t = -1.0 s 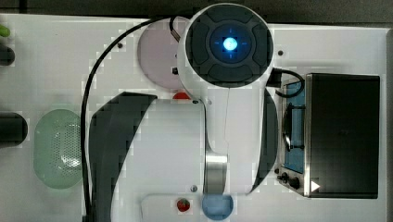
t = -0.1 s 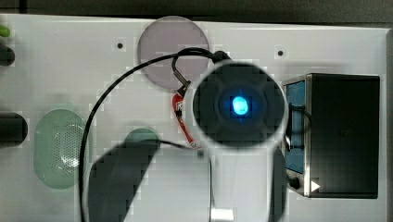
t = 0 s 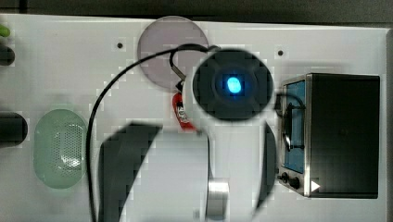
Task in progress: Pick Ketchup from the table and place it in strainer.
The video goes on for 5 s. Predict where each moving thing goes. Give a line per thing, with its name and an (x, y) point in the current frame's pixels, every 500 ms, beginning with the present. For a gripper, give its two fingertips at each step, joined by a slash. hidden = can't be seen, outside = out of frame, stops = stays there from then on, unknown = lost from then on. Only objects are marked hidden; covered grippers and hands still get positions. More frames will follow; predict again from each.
red ketchup bottle: (187, 119) hidden hidden (187, 119) (187, 119) (185, 119) (179, 117) (172, 116) (150, 121) (96, 141) (54, 149)
gripper: (221, 126)/(191, 97) (212, 119)/(181, 106) (206, 106)/(176, 106) (203, 114)/(176, 117) (199, 122)/(175, 126) (202, 121)/(178, 125) (198, 120)/(181, 123) (198, 122)/(178, 126) (170, 118)/(146, 122) (104, 145)/(80, 147) (60, 155)/(36, 154)

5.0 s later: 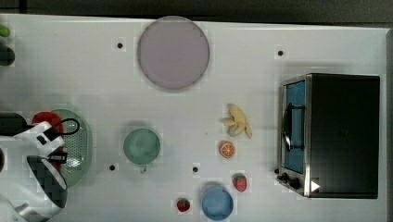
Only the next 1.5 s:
red ketchup bottle: (51, 150) (64, 148) hidden hidden
gripper: (58, 155)/(34, 154) (70, 157)/(40, 153) (89, 156)/(60, 148) (127, 127)/(95, 105)

